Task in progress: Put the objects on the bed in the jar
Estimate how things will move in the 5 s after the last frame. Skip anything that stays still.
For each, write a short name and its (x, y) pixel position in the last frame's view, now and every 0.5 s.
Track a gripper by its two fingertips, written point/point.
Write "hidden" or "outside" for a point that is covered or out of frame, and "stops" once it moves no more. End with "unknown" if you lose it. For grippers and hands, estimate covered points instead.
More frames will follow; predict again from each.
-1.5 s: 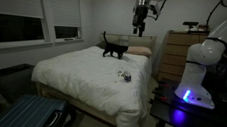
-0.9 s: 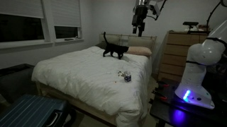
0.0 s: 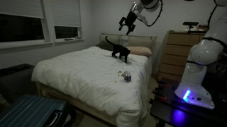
gripper: (126, 35)/(119, 31) (124, 38)/(117, 35) (125, 42)/(119, 39) (126, 44)/(120, 42) (127, 48)/(120, 45) (128, 53)/(121, 50) (128, 56)/(122, 54) (128, 57)/(122, 55) (128, 58)/(121, 56) (125, 61)/(119, 60) (124, 66)/(118, 65)

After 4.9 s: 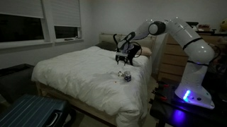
small brown treat: (120, 72) (120, 72) (120, 72) (120, 72) (120, 72) (120, 72) (120, 72) (120, 70) (121, 68) (122, 66) (123, 64)
gripper: (124, 65)/(118, 64) (124, 68)/(117, 67) (123, 70)/(117, 69) (123, 71)/(118, 70) (124, 72)/(118, 71) (123, 73)/(118, 72) (121, 73)/(119, 73) (121, 72)/(120, 72) (122, 69)/(122, 69) (122, 66)/(122, 66) (123, 65)/(123, 65)

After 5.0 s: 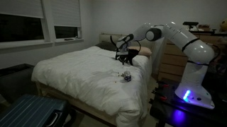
small brown treat: (123, 64) (122, 65) (120, 66) (121, 67) (124, 67) (126, 68) (128, 69) (128, 71) (128, 72) hidden hidden
gripper: (123, 65)/(123, 65) (123, 65)/(123, 65) (121, 66)/(120, 66) (120, 68)/(120, 68) (125, 66)/(124, 66) (127, 68)/(126, 68) (128, 69)/(127, 69) (128, 71)/(128, 72) (128, 72)/(126, 73) (127, 72)/(126, 72) (128, 70)/(124, 72)

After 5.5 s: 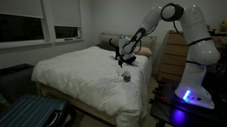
small brown treat: (119, 75) (119, 75) (119, 75) (119, 75) (119, 75) (119, 75) (119, 75) (119, 76) (121, 76) (122, 75) (122, 73)
gripper: (127, 65)/(122, 68) (129, 64)/(122, 66) (129, 68)/(123, 70) (127, 71)/(120, 73) (126, 74)/(120, 75) (126, 75)/(120, 75) (125, 75)/(118, 75) (125, 76)/(119, 76) (123, 77)/(120, 76) (122, 76)/(121, 76) (122, 73)/(122, 73)

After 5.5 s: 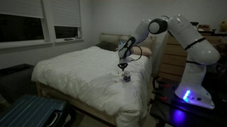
small brown treat: (123, 71) (126, 68) (128, 66) (126, 67) (127, 70) (127, 72) (127, 73) (126, 73) hidden hidden hidden
gripper: (123, 70)/(123, 71) (126, 68)/(126, 68) (129, 65)/(128, 65) (126, 66)/(126, 66) (127, 70)/(126, 70) (127, 73)/(127, 73) (127, 73)/(126, 73) (127, 73)/(125, 74) (126, 73)/(126, 73) (125, 71)/(125, 71) (126, 66)/(126, 66)

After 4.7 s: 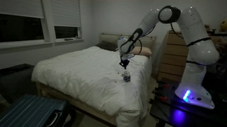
gripper: (125, 69)/(125, 69) (127, 65)/(127, 65) (129, 66)/(127, 66) (131, 67)/(125, 69) (131, 68)/(125, 70) (128, 71)/(122, 72) (127, 72)/(121, 74) (128, 73)/(122, 74) (127, 73)/(124, 74) (126, 73)/(126, 73) (127, 71)/(127, 71)

